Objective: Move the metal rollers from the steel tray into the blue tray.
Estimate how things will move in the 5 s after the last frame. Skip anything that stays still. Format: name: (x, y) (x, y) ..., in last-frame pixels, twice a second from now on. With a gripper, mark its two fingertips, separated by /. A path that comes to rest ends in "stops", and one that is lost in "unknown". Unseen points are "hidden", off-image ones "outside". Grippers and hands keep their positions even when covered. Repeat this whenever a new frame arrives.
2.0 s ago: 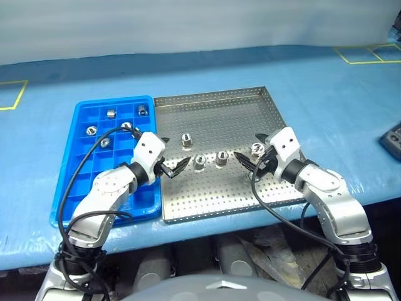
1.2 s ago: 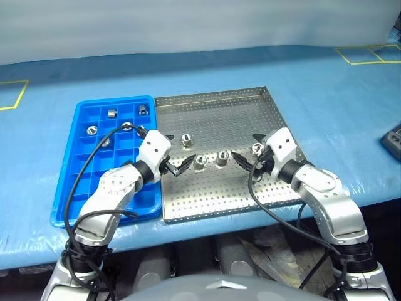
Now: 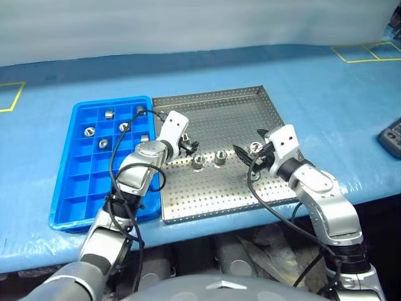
metal roller: (185, 139) (186, 139) (189, 140) (163, 116) (101, 137) (86, 154) hidden hidden hidden hidden (84, 164)
metal roller: (198, 162) (199, 162) (199, 162) (197, 162) (208, 162) (212, 163) (212, 163) (212, 163) (209, 163) (204, 162) (199, 162)
metal roller: (221, 157) (221, 157) (221, 157) (220, 157) (231, 160) hidden hidden hidden hidden hidden (220, 157)
metal roller: (256, 149) (257, 149) (256, 149) (255, 149) hidden (272, 155) (272, 155) (272, 155) (268, 154) (261, 151) (255, 149)
metal roller: (254, 175) (255, 175) (255, 175) (254, 174) (264, 181) hidden hidden hidden hidden hidden (253, 176)
left gripper: (182, 132)/(199, 143) (182, 136)/(194, 142) (184, 137)/(196, 142) (158, 114)/(173, 119) (96, 135)/(113, 139) (80, 152)/(96, 155) (86, 145)/(107, 147) (91, 137)/(118, 139) (130, 135)/(154, 139) (161, 145)/(180, 151) (193, 156)/(207, 163)
right gripper: (232, 145)/(257, 130) (232, 143)/(257, 129) (232, 143)/(257, 128) (231, 143)/(255, 127) (209, 155)/(227, 131) (180, 171)/(192, 142) (180, 169)/(194, 141) (180, 166)/(195, 139) (196, 161)/(212, 136) (208, 158)/(227, 135) (221, 155)/(242, 135)

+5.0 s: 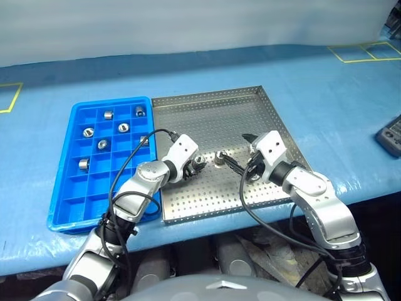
metal roller: (84, 164) (83, 164) (83, 164) hidden (109, 149) (106, 150) (105, 152) (101, 156) (78, 171) (63, 181) (65, 180)
metal roller: (199, 162) (196, 159) (166, 145) (122, 170) (87, 183) (85, 189) (91, 195) hidden (69, 214) (58, 227) (59, 226)
metal roller: (220, 157) (219, 157) (222, 158) (231, 160) hidden hidden hidden (234, 161) (216, 157) (206, 156) (206, 154)
metal roller: (255, 149) (254, 149) hidden (271, 155) (279, 158) (277, 157) (276, 157) (272, 155) (251, 147) (237, 144) (238, 144)
metal roller: (253, 176) (252, 175) (254, 177) (264, 183) (269, 188) hidden hidden (266, 182) (249, 174) (237, 170) (238, 170)
metal roller: hidden hidden hidden hidden (299, 172) (297, 171) (296, 171) hidden hidden (258, 151) (259, 151)
left gripper: (193, 156)/(207, 163) (191, 154)/(203, 160) (161, 139)/(175, 147) (116, 163)/(132, 170) (79, 178)/(97, 183) (77, 185)/(96, 189) (78, 174)/(102, 177) (159, 138)/(180, 147) (211, 140)/(225, 154) (204, 149)/(220, 161) (207, 148)/(215, 154)
right gripper: (221, 155)/(242, 135) (219, 153)/(240, 134) (207, 156)/(225, 135) (193, 159)/(208, 135) (187, 169)/(199, 144) (188, 169)/(200, 144) (188, 167)/(201, 143) (206, 155)/(222, 132) (231, 156)/(254, 139) (231, 154)/(255, 137) (230, 152)/(253, 135)

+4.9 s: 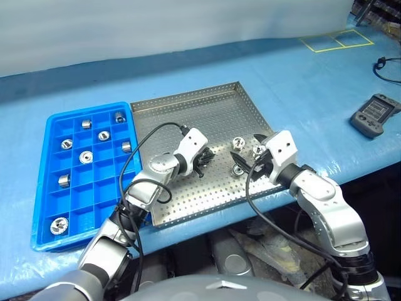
metal roller: (65, 181) (65, 180) (65, 180) (91, 163) (102, 155) hidden hidden (93, 161) stops
metal roller: (60, 226) (59, 225) (60, 225) (80, 205) (90, 196) hidden hidden (81, 202) (81, 202) (80, 203) hidden
metal roller: (206, 155) (204, 152) (166, 117) (116, 151) (104, 170) (113, 174) hidden (109, 177) (109, 177) (108, 178) (111, 176)
metal roller: (238, 144) (239, 144) (239, 144) (263, 152) (274, 156) (273, 156) hidden (264, 152) (265, 152) (262, 148) (240, 133)
metal roller: (238, 170) (239, 170) (239, 171) hidden hidden hidden (266, 182) (262, 180) (262, 179) (261, 173) (243, 161)
metal roller: (259, 151) (259, 151) hidden (292, 167) (294, 168) (293, 168) hidden hidden hidden hidden hidden
left gripper: (207, 149)/(215, 155) (206, 147)/(213, 152) (167, 111)/(177, 115) (115, 144)/(127, 149) (101, 161)/(114, 166) (105, 154)/(125, 166) (143, 139)/(161, 149) (190, 148)/(205, 162) (209, 151)/(222, 166) (205, 148)/(218, 163) (183, 144)/(197, 156)
right gripper: (230, 152)/(253, 135) (229, 150)/(252, 134) (223, 150)/(245, 132) (197, 162)/(214, 139) (186, 166)/(200, 140) (187, 166)/(201, 140) (211, 151)/(229, 131) (237, 147)/(254, 136) (250, 150)/(264, 141) (250, 148)/(263, 140) (228, 134)/(244, 126)

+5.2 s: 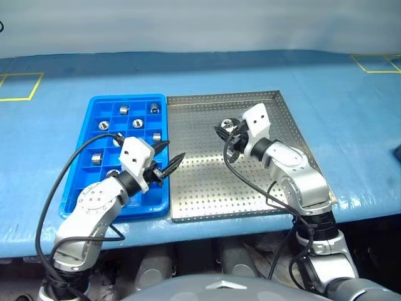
metal roller: (96, 159) (96, 159) (99, 157) (106, 153) (107, 151) (107, 151) (108, 150) (103, 153) (89, 161) stops
metal roller: hidden hidden hidden (92, 191) (93, 190) hidden hidden hidden (78, 202) stops
metal roller: (113, 175) hidden (115, 174) (121, 170) (122, 169) (122, 169) (122, 168) (118, 171) (106, 178) stops
metal roller: (227, 125) (223, 127) (175, 135) (149, 141) (140, 144) (142, 146) (145, 150) (142, 154) (130, 159) stops
metal roller: (232, 156) (229, 157) (192, 164) (169, 166) (160, 166) (161, 157) (165, 143) (185, 137) (203, 141) stops
metal roller: hidden hidden (291, 169) (297, 173) (298, 174) (299, 174) (299, 175) (297, 174) hidden hidden hidden
left gripper: (170, 142)/(185, 153) (159, 139)/(176, 150) (95, 154)/(115, 164) (89, 167)/(111, 175) (94, 169)/(116, 176) (104, 165)/(125, 173) (114, 158)/(135, 167) (146, 145)/(163, 156) (194, 138)/(210, 150) (197, 138)/(213, 148) (199, 135)/(212, 144)
right gripper: (214, 127)/(231, 119) (210, 129)/(226, 120) (163, 140)/(173, 127) (138, 148)/(147, 133) (131, 151)/(139, 137) (134, 142)/(144, 125) (139, 126)/(151, 104) (161, 112)/(179, 92) (176, 114)/(198, 98) stops

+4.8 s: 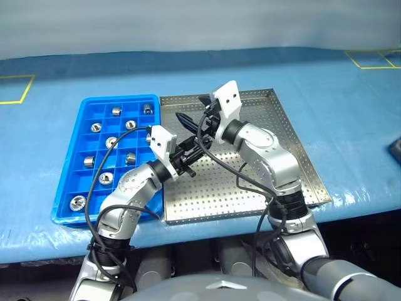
metal roller: (89, 162) (88, 162) (89, 161) (93, 159) (96, 157) (97, 157) (98, 156) (98, 156) (83, 166) (78, 170) (73, 174)
metal roller: (78, 203) (77, 204) (78, 203) hidden hidden hidden hidden (86, 196) (73, 209) (69, 213) (66, 217)
metal roller: (106, 179) (105, 179) (106, 178) (110, 176) (112, 174) (113, 174) (113, 174) (115, 174) (100, 182) (97, 186) (93, 189)
metal roller: (130, 159) (130, 159) hidden hidden (136, 155) (137, 155) (138, 155) hidden (125, 162) (121, 164) (117, 166)
metal roller: (204, 142) (203, 142) (176, 149) (139, 158) (126, 168) (127, 184) (130, 199) hidden hidden hidden (116, 213)
metal roller: hidden hidden hidden hidden hidden hidden hidden hidden (275, 160) (271, 159) (267, 157)
left gripper: (200, 135)/(212, 144) (199, 135)/(211, 144) (175, 143)/(188, 148) (136, 152)/(150, 159) (124, 161)/(139, 167) (126, 171)/(141, 179) (128, 177)/(142, 185) (177, 148)/(191, 157) (221, 152)/(232, 166) (221, 156)/(232, 171) (221, 161)/(232, 176)
right gripper: (175, 113)/(198, 97) (174, 113)/(197, 98) (188, 110)/(211, 100) (198, 120)/(220, 108) (200, 126)/(221, 113) (199, 126)/(221, 112) (199, 126)/(221, 112) (224, 135)/(247, 122) (261, 157)/(288, 149) (255, 157)/(279, 148) (249, 157)/(270, 146)

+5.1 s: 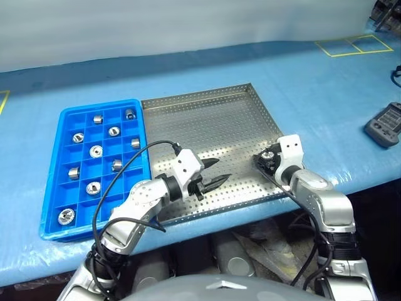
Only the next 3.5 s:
metal roller: (74, 173) (76, 171) (82, 167) (104, 154) (104, 154) (98, 158) (90, 163) (83, 167)
metal roller: (66, 216) (68, 214) (73, 210) hidden hidden hidden hidden (73, 209)
metal roller: (93, 188) (95, 186) (100, 183) (119, 171) (119, 171) (113, 175) (106, 179) (99, 184)
metal roller: (117, 165) (119, 164) hidden (143, 154) (143, 154) (138, 156) (131, 159) (125, 162)
metal roller: (117, 212) hidden (123, 208) (137, 198) (137, 198) hidden hidden hidden
metal roller: (268, 157) (265, 154) (224, 130) (157, 152) (156, 163) hidden hidden hidden
left gripper: (219, 159)/(231, 174) (217, 157)/(229, 172) (173, 147)/(187, 157) (124, 169)/(142, 178) (126, 169)/(143, 177) (147, 160)/(163, 169) (172, 150)/(186, 159) (190, 141)/(204, 151)
right gripper: (254, 156)/(271, 147) (253, 155)/(269, 145) (212, 132)/(231, 124) (147, 159)/(159, 145) (145, 170)/(158, 156) (171, 163)/(186, 148) (204, 154)/(222, 140) (229, 146)/(250, 132)

